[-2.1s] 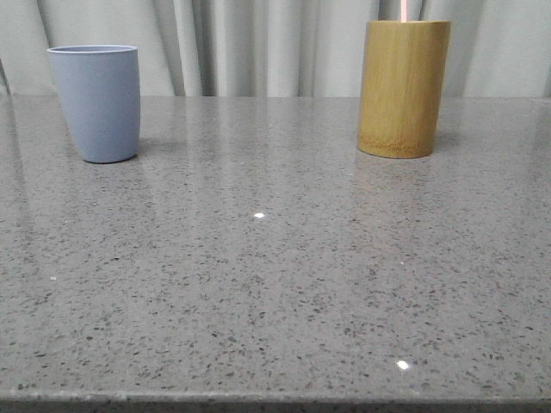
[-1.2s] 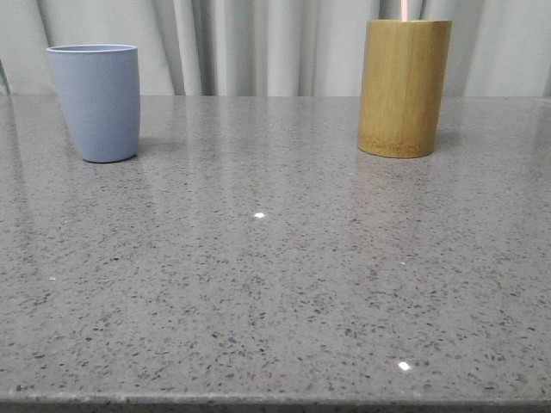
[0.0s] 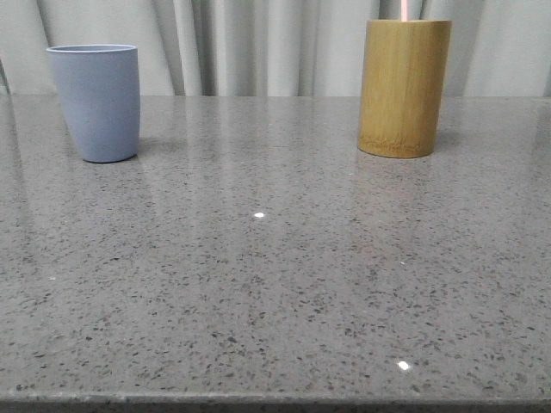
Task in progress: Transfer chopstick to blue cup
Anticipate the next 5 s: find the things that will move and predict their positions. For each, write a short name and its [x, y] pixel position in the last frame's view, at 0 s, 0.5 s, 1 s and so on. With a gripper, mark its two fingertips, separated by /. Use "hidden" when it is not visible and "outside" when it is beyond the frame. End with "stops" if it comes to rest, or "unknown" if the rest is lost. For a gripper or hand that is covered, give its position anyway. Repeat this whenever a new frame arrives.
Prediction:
blue cup: [99, 102] [99, 102] [99, 102] [99, 102] [98, 101] [149, 72] [233, 78] [261, 95] stops
black gripper: outside outside outside [43, 67]/[89, 64] [51, 77]/[73, 73] [104, 52]/[118, 47] [194, 63]/[206, 59] [220, 77]/[240, 73] [213, 52]/[247, 49] outside outside

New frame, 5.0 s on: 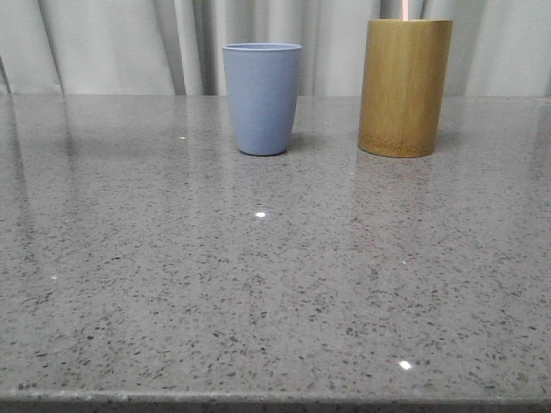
pink chopstick: [404, 12] [404, 12] [404, 12] [404, 12] [405, 12] [414, 11] [423, 9] hidden hidden [255, 23] [249, 25]

